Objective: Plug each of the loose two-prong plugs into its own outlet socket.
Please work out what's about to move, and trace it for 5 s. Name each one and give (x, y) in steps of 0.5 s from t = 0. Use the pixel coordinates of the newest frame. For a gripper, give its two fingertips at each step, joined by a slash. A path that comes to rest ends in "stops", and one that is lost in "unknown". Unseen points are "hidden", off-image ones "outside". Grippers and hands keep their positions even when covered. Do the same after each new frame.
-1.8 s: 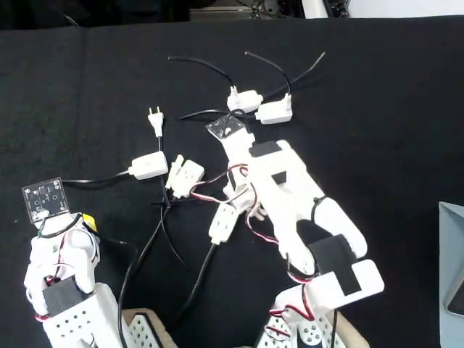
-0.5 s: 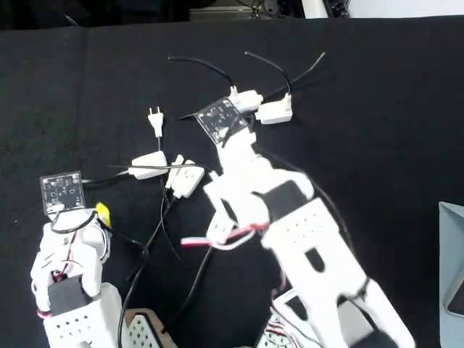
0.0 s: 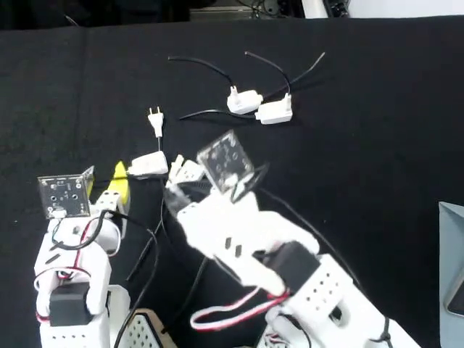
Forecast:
white two-prong plug with black cord: (174, 192) (178, 203) (204, 200) (235, 192) (240, 197) (265, 187) (283, 175) (300, 163) (307, 158) (302, 161) (265, 175)
white outlet socket with black cord: hidden hidden hidden (223, 225) (223, 225) (223, 225) hidden hidden hidden (212, 217) (210, 215)
left gripper: (94, 166)/(120, 161) (128, 172)/(153, 176) (136, 179)/(162, 185) (121, 189)/(151, 193) (135, 202)/(166, 210) (154, 210)/(185, 219) (175, 211)/(202, 220) (195, 211)/(219, 221) (202, 215)/(222, 225) (195, 211)/(213, 221) (150, 190)/(170, 195)
right gripper: (167, 190)/(176, 184) (172, 201)/(180, 195) (198, 201)/(207, 195) (229, 196)/(239, 191) (234, 199)/(244, 194) (258, 189)/(270, 185) (275, 175)/(287, 173) (291, 161)/(304, 161) (298, 156)/(310, 157) (294, 159)/(306, 159) (258, 176)/(269, 173)

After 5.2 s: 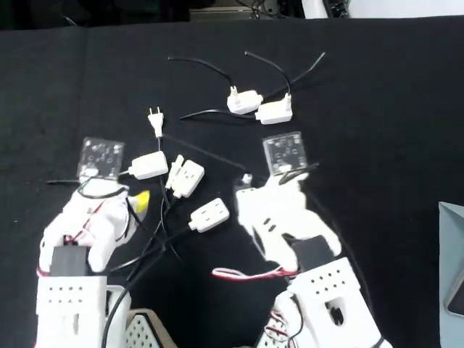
white two-prong plug with black cord: (246, 181) (220, 190) (216, 190) (218, 193) (220, 196) (219, 199) (217, 202) (225, 182) (249, 131) (276, 115) hidden
white outlet socket with black cord: (210, 215) (210, 215) (210, 215) (210, 215) (210, 216) (210, 216) (209, 216) (212, 193) (225, 138) (259, 127) (273, 144)
left gripper: (128, 188)/(149, 191) (99, 189)/(119, 186) (97, 189)/(116, 187) (97, 189)/(117, 187) (97, 189)/(117, 187) (97, 189)/(117, 187) (97, 189)/(117, 187) (97, 189)/(117, 188) (98, 190)/(118, 189) stops
right gripper: (239, 183)/(251, 178) (214, 194)/(225, 187) (211, 195)/(221, 189) (212, 198)/(222, 191) (215, 200)/(225, 193) (214, 203)/(224, 197) (214, 206)/(223, 200) (221, 186)/(231, 180) (244, 134)/(256, 129) (272, 125)/(286, 122) (280, 140)/(299, 137)

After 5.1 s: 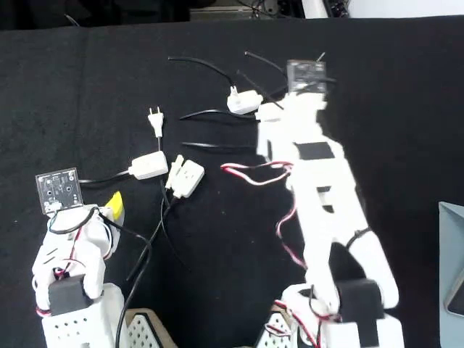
white two-prong plug with black cord: (175, 170) (175, 170) hidden hidden hidden (232, 168) (261, 173) hidden (261, 173) (260, 176) (254, 186)
right gripper: (282, 144)/(302, 141) (203, 160)/(220, 150) (168, 177)/(184, 165) (172, 181)/(181, 174) (173, 170)/(181, 164) (231, 165)/(240, 159) (262, 169)/(275, 165) (259, 186)/(261, 163) (259, 185)/(262, 163) (258, 185)/(261, 170) (255, 196)/(258, 185)

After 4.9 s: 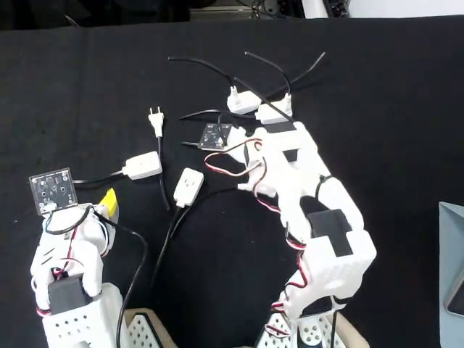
white two-prong plug with black cord: (254, 186) hidden (249, 228) hidden hidden hidden (187, 207) (186, 206) (187, 199) (246, 154) (273, 139)
left gripper: (94, 190)/(112, 188) (94, 190)/(112, 188) (94, 190)/(112, 188) (94, 188)/(118, 186) (95, 186)/(126, 183) (96, 183)/(135, 181) (112, 174)/(151, 176) (131, 174)/(171, 184) (135, 179)/(175, 191) (132, 170)/(167, 178) (173, 182)/(204, 192)
right gripper: (257, 191)/(259, 181) (251, 212)/(254, 202) (247, 227)/(251, 217) (243, 225)/(248, 216) (239, 213)/(245, 204) (236, 200)/(242, 192) (192, 207)/(201, 198) (178, 208)/(188, 199) (181, 202)/(191, 194) (236, 153)/(249, 149) (262, 139)/(275, 136)

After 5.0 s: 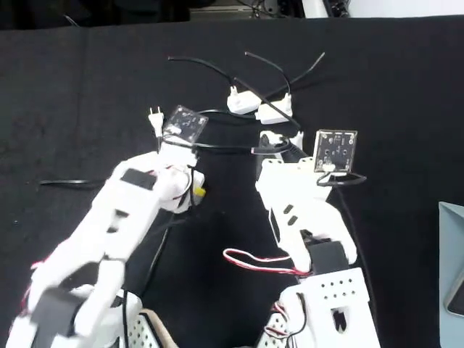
white two-prong plug with black cord: (273, 139) (273, 139) (273, 139) (273, 139) (273, 139) (273, 139) (273, 139) (243, 160) (204, 175) (183, 182) (181, 181)
white outlet socket with black cord: (188, 187) (185, 185) (178, 182) (175, 181) (176, 184) (197, 213) (185, 202) stops
left gripper: (173, 182)/(204, 192) (172, 180)/(201, 189) (167, 174)/(193, 180) (165, 178)/(191, 185) (166, 180)/(188, 188) (192, 206)/(215, 217) (178, 190)/(199, 199) (146, 185)/(169, 189) (122, 202)/(144, 203) (108, 209)/(128, 209) (108, 210)/(129, 210)
right gripper: (262, 139)/(275, 136) (262, 140)/(275, 136) (262, 140)/(275, 136) (262, 140)/(275, 136) (262, 140)/(275, 136) (262, 140)/(275, 136) (262, 140)/(275, 136) (233, 162)/(246, 156) (195, 179)/(206, 172) (176, 187)/(186, 179) (175, 187)/(185, 179)

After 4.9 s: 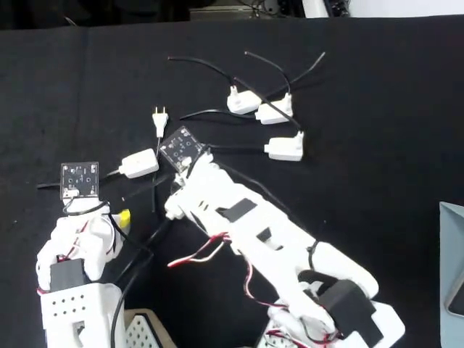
white two-prong plug with black cord: (181, 181) (185, 181) (184, 182) (186, 185) (194, 189) (191, 188) hidden hidden hidden (250, 111) (250, 111)
white outlet socket with black cord: (182, 200) (182, 200) (182, 200) (183, 200) (183, 202) (183, 203) (216, 168) (249, 136) hidden (246, 128) (246, 128)
left gripper: (108, 210)/(129, 210) (108, 210)/(129, 210) (108, 210)/(129, 210) (108, 210)/(129, 210) (108, 210)/(129, 210) (108, 210)/(129, 210) (108, 211)/(129, 211) (106, 211)/(127, 211) (98, 212)/(118, 210) stops
right gripper: (174, 187)/(184, 179) (178, 186)/(188, 178) (176, 188)/(187, 180) (179, 191)/(189, 183) (188, 195)/(198, 186) (188, 195)/(198, 187) (222, 160)/(232, 154) (252, 129)/(265, 125) (222, 132)/(241, 124) (175, 129)/(194, 121) (152, 128)/(168, 120)

